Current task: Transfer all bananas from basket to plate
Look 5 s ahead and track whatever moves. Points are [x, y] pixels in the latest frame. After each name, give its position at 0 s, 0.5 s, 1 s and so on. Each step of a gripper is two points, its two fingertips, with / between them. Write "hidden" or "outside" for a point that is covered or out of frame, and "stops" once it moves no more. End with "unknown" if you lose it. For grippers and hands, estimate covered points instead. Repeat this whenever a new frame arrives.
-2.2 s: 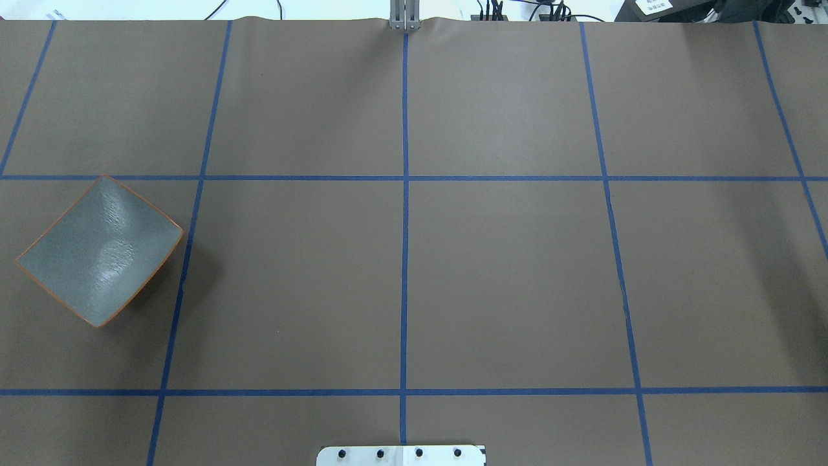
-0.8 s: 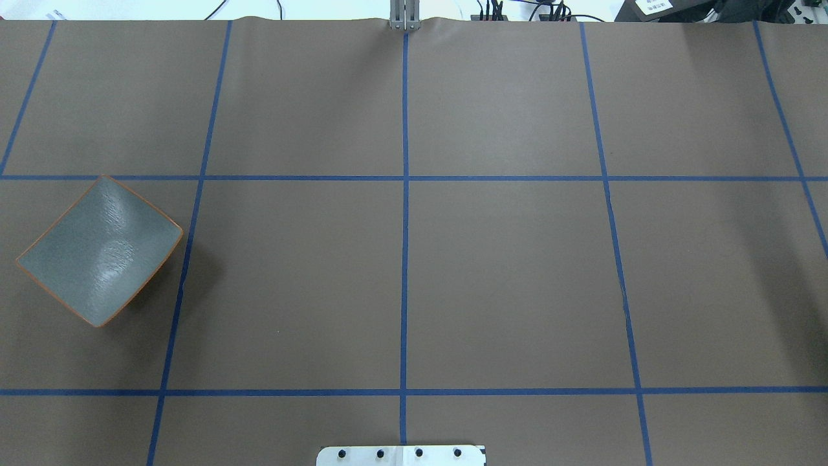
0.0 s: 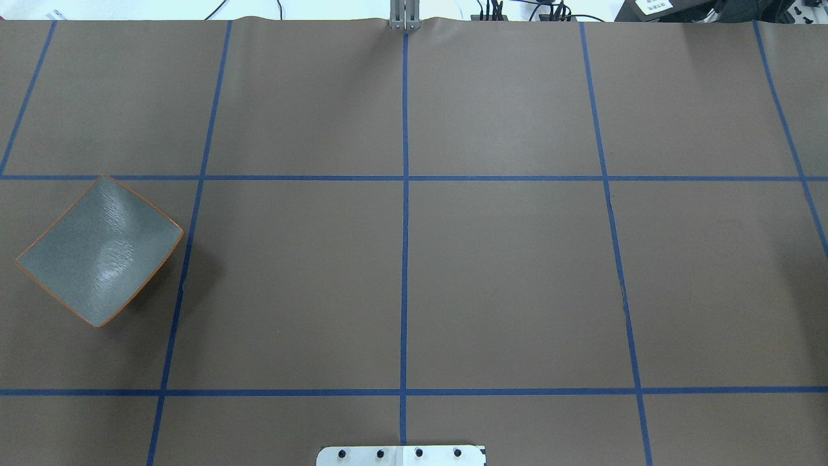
yellow banana: hidden hidden hidden hidden hidden hidden hidden hidden hidden [759, 90] [636, 80]
robot's left gripper: outside outside outside outside outside outside outside outside outside outside [26, 80]/[64, 96]
robot's right gripper: outside outside outside outside outside outside outside outside outside [738, 74]/[761, 73] [619, 56]/[642, 61]

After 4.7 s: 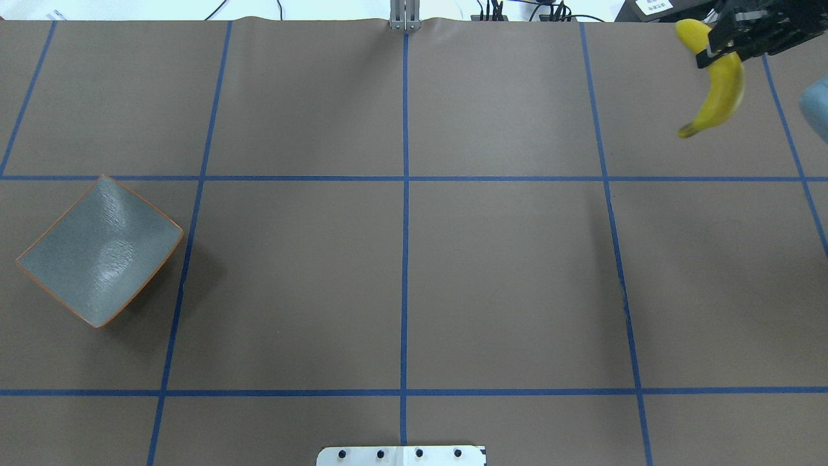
yellow banana: [722, 83] [599, 78] [488, 103] [421, 129] [384, 151] [366, 168] [364, 169] [362, 170] [362, 168] stops
robot's left gripper: outside [73, 80]/[111, 91] [233, 110]/[272, 108] [298, 144]/[335, 148] [314, 163]/[351, 170] [327, 175]/[360, 184] [349, 192]/[365, 197] [347, 194]/[371, 203] [350, 202]/[378, 213] [362, 210]/[378, 216] [360, 211]/[375, 217]
robot's right gripper: [699, 65]/[722, 65] [583, 57]/[607, 64] [478, 76]/[503, 88] [413, 98]/[440, 110] [374, 116]/[403, 127] [354, 138]/[384, 147] [347, 143]/[378, 151] [347, 143]/[378, 152] [344, 142]/[375, 150] [344, 141]/[375, 149] [329, 122]/[392, 138]

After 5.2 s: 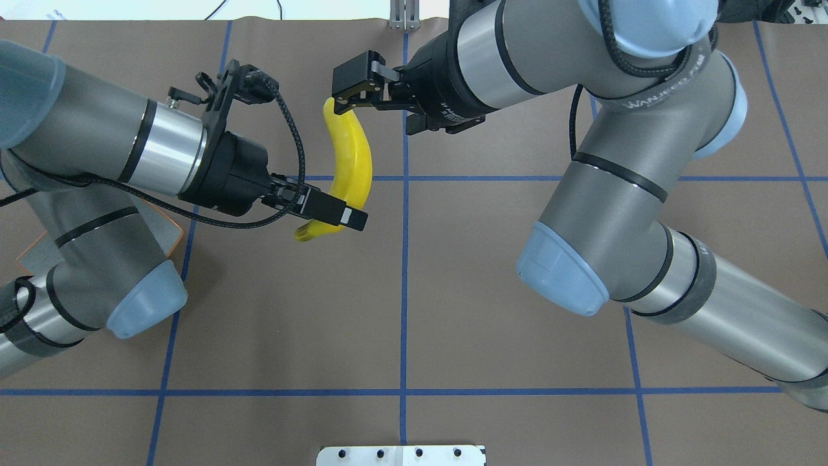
yellow banana: [349, 170] [232, 194] [129, 225] [106, 239] [85, 234] [90, 231] [111, 235] stops
robot's left gripper: [347, 215]/[362, 221] [229, 231]/[243, 236] [129, 264]/[142, 272] [100, 280]/[112, 289] [77, 273]/[89, 284] [63, 255]/[78, 269] [24, 212]/[54, 234] [11, 183]/[40, 204] [12, 177]/[42, 198] stops
robot's right gripper: [341, 109]/[405, 128] [452, 119]/[505, 127] [554, 128]/[603, 126] [645, 131]/[690, 120] [696, 125]/[738, 112] [717, 129]/[758, 114] [763, 146]/[803, 128] outside outside outside outside

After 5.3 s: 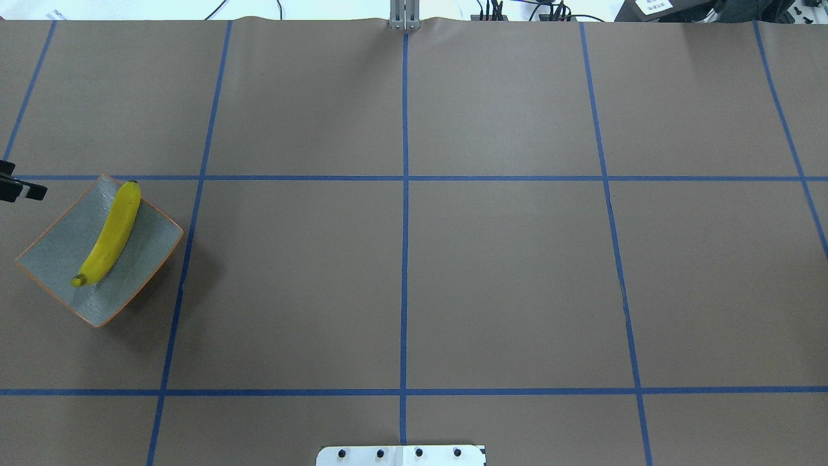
yellow banana: hidden hidden hidden hidden hidden hidden hidden [822, 88] [725, 82] [596, 87] [492, 101]
robot's left gripper: [15, 172]/[44, 195] [16, 171]/[45, 194] [15, 172]/[44, 194] [14, 172]/[43, 196] [12, 175]/[41, 198] [10, 176]/[39, 199] [17, 171]/[46, 193] [59, 144]/[89, 159] [107, 125]/[138, 132] [142, 108]/[175, 106] [209, 112]/[243, 102]
robot's right gripper: outside outside outside outside outside outside outside outside [716, 50]/[739, 54] [586, 51]/[607, 61] [489, 61]/[510, 74]

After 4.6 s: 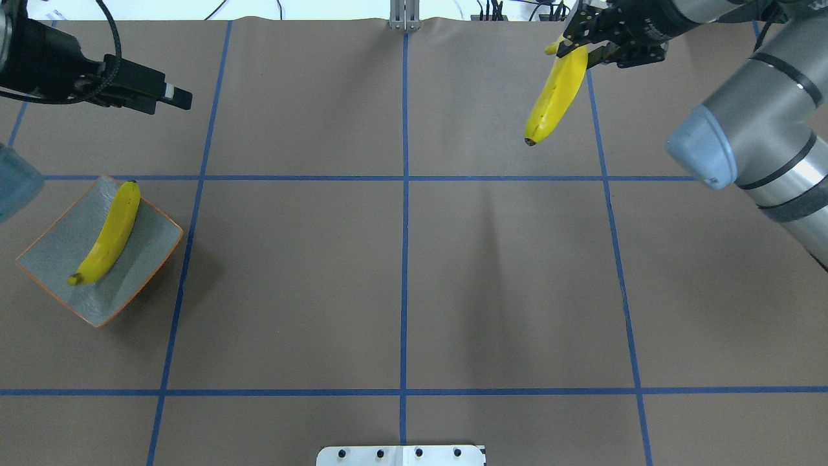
yellow banana: [560, 89] [462, 106] [394, 142] [354, 169] [339, 173] [334, 171] [337, 174] [293, 179] [228, 184] [162, 190] [91, 198]
robot's left gripper: [159, 108]/[192, 104] [227, 113]/[262, 101] [261, 119]/[298, 105] [279, 142]/[316, 131] [310, 192]/[346, 190] [317, 205]/[352, 205] [333, 208]/[352, 209] [331, 210]/[345, 211] [274, 218]/[286, 218] [160, 227]/[171, 231] [84, 237]/[95, 245]
robot's right gripper: [557, 54]/[578, 65] [464, 67]/[486, 80] [395, 97]/[420, 110] [354, 125]/[380, 137] [340, 125]/[367, 137] [335, 122]/[363, 136] [334, 122]/[362, 135] [324, 95]/[370, 118] [396, 75]/[451, 103] [504, 85]/[557, 97] [590, 94]/[643, 92]

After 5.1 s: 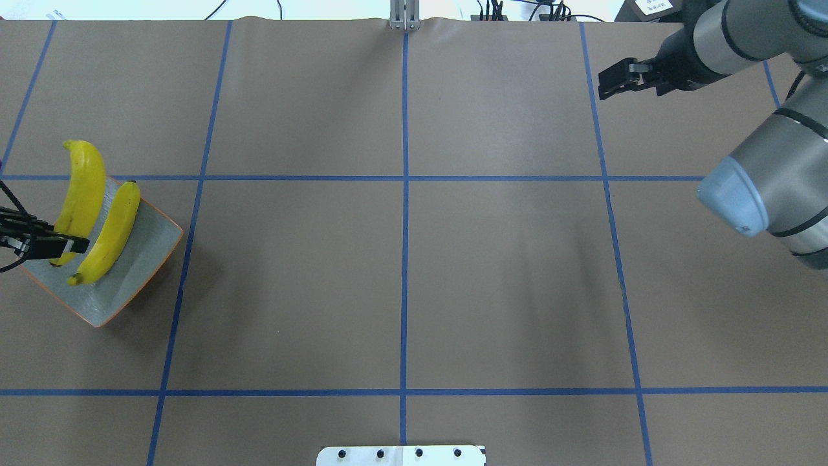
yellow banana: [83, 199] [52, 191] [47, 189] [65, 205] [99, 234] stops
robot's left gripper: [78, 237]/[90, 245] [41, 230]/[53, 241] [29, 224]/[43, 234] [42, 237]/[54, 248] [43, 242]/[69, 267] [49, 239]/[75, 269] [52, 224]/[77, 254] [54, 221]/[78, 251] stops
robot's right gripper: [599, 95]/[652, 91] [670, 97]/[719, 85] [703, 97]/[750, 83] [711, 98]/[758, 84] [712, 99]/[759, 86] [717, 100]/[764, 86] [773, 108]/[819, 93] outside outside outside outside

